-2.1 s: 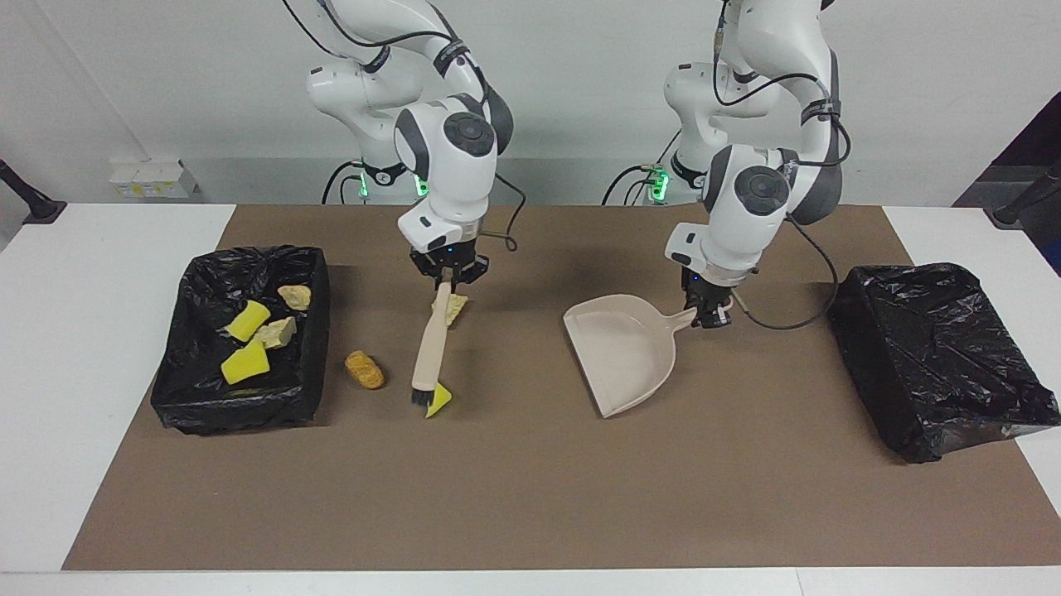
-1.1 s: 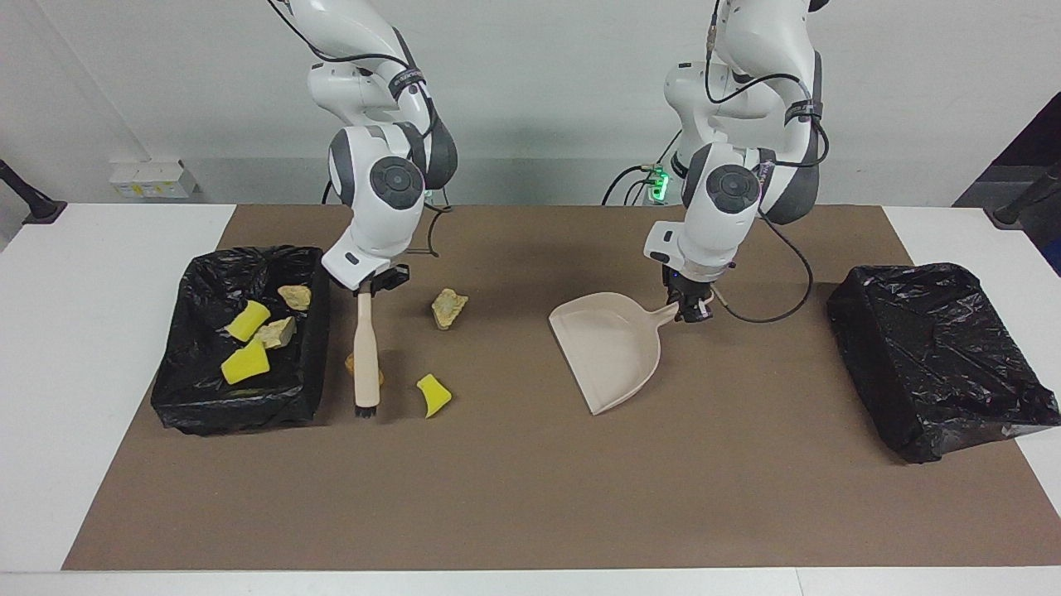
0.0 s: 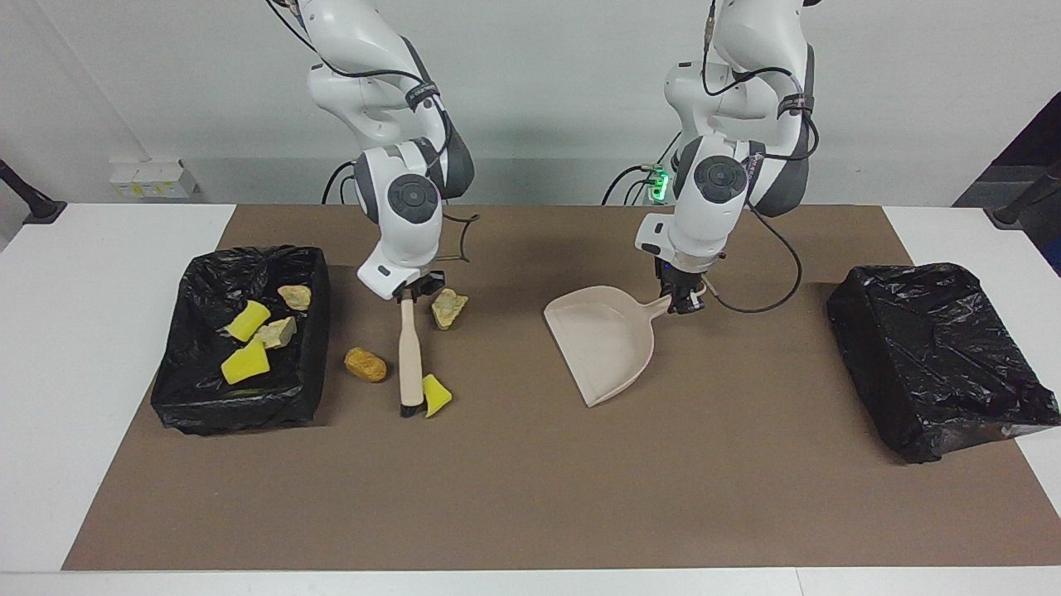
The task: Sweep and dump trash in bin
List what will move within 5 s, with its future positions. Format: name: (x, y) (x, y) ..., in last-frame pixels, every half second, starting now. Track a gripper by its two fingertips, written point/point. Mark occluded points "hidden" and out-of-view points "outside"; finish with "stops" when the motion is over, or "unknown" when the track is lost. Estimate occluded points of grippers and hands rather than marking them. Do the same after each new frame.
beige hand brush: (409, 354) (460, 351) (353, 338) (337, 328) (352, 335) (411, 341) (495, 353) (501, 365) (491, 379) (511, 384) (552, 353)
yellow sponge piece: (436, 394) (482, 394) (494, 392) (494, 392) (494, 392) (494, 392) (521, 409) (529, 416) (528, 416) (546, 400) (590, 365)
brown bread roll: (365, 364) (365, 366) (368, 368) (365, 366) (373, 363) (425, 363) (515, 379) (549, 387) (554, 387) (565, 375) (593, 343)
robot's right gripper: (421, 301)/(433, 301) (452, 284)/(464, 285) (359, 278)/(372, 280) (342, 275)/(355, 277) (351, 282)/(364, 283) (419, 283)/(431, 283) (498, 301)/(510, 301) (501, 304)/(514, 303) (464, 335)/(477, 332) (497, 332)/(509, 327) (542, 296)/(553, 292)

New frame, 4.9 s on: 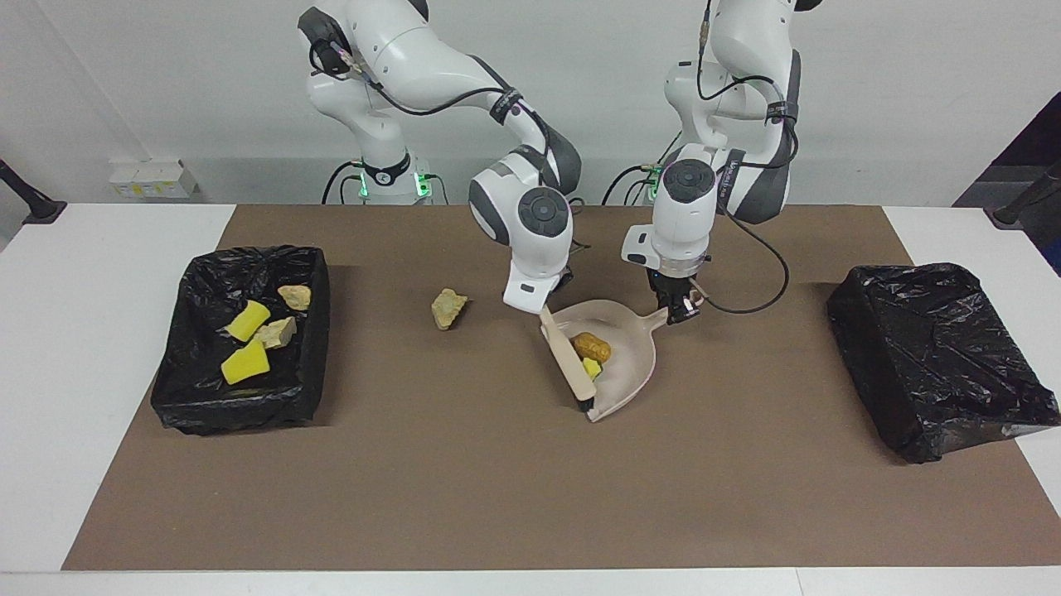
beige hand brush: (565, 358) (497, 336) (434, 320) (424, 308) (480, 294) (520, 282) (548, 265) (558, 248) (560, 232) (565, 233) (570, 240)
beige dustpan: (603, 353) (603, 354) (595, 341) (585, 319) (587, 315) (587, 315) (596, 323) (624, 327) (660, 329) (781, 319) (930, 310)
yellow sponge piece: (589, 366) (597, 363) (592, 348) (580, 326) (582, 321) (582, 321) (591, 329) (618, 334) (654, 337) (776, 327) (927, 319)
brown bread roll: (590, 346) (602, 332) (601, 312) (591, 290) (592, 286) (591, 288) (600, 295) (627, 298) (662, 298) (781, 288) (928, 280)
pale yellowish chunk: (449, 308) (449, 308) (449, 308) (464, 306) (503, 301) (536, 294) (562, 301) (592, 303) (625, 301) (742, 289) (886, 282)
robot's left gripper: (663, 312)/(672, 323) (669, 322)/(677, 334) (658, 307)/(664, 319) (644, 287)/(649, 298) (648, 285)/(653, 296) (648, 291)/(653, 302) (659, 301)/(664, 312) (720, 304)/(726, 317) (826, 307)/(835, 322) (944, 295)/(953, 310) outside
robot's right gripper: (537, 301)/(548, 296) (495, 277)/(508, 274) (416, 271)/(428, 271) (407, 250)/(419, 251) (483, 242)/(494, 241) (545, 218)/(556, 216) (549, 207)/(561, 204) (541, 191)/(552, 189) (558, 180)/(569, 180) (560, 199)/(570, 199) (555, 206)/(570, 204)

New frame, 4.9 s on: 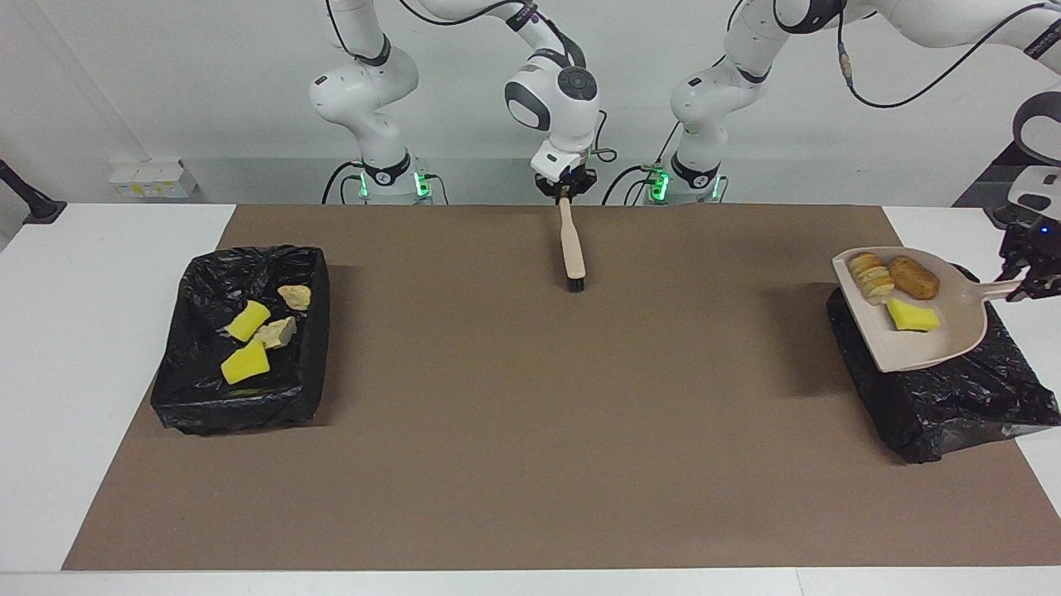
beige dustpan: (915, 306) (989, 326) (1024, 303) (1031, 288) (1020, 277) (981, 287) (900, 331) (822, 372) (720, 397) (633, 397) (609, 397)
yellow sponge piece: (912, 315) (989, 338) (1008, 336) (1027, 323) (988, 341) (963, 353) stops
brown bread roll: (913, 276) (984, 293) (936, 326) (938, 318) stops
pale yellowish chunk: (872, 276) (941, 304) (893, 327) stops
robot's left gripper: outside outside outside outside outside outside (946, 266)/(964, 277) (839, 292)/(858, 297) (701, 321)/(718, 322) (587, 326)/(602, 326) (601, 335)/(639, 330)
robot's right gripper: (556, 205)/(568, 204) (541, 227)/(581, 227) (431, 289)/(475, 297) (283, 255)/(338, 265) (236, 214)/(298, 222) (230, 201)/(294, 209) (256, 177)/(318, 185) (262, 167)/(321, 175) (261, 171)/(321, 178) stops

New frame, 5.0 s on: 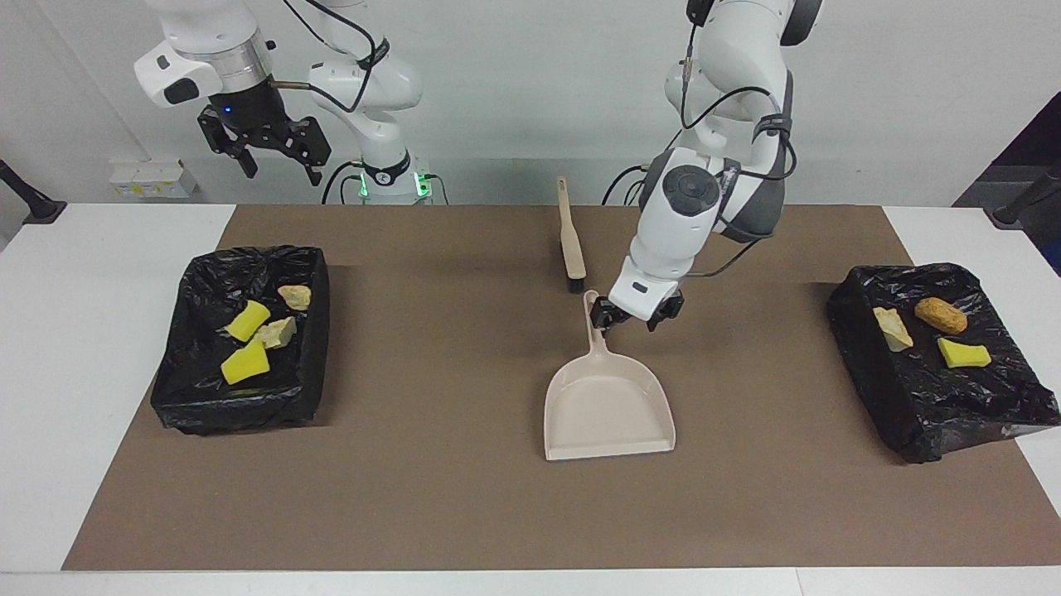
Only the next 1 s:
robot's left gripper: (606, 335)/(646, 329) (726, 305)/(777, 301) (796, 248)/(852, 249)

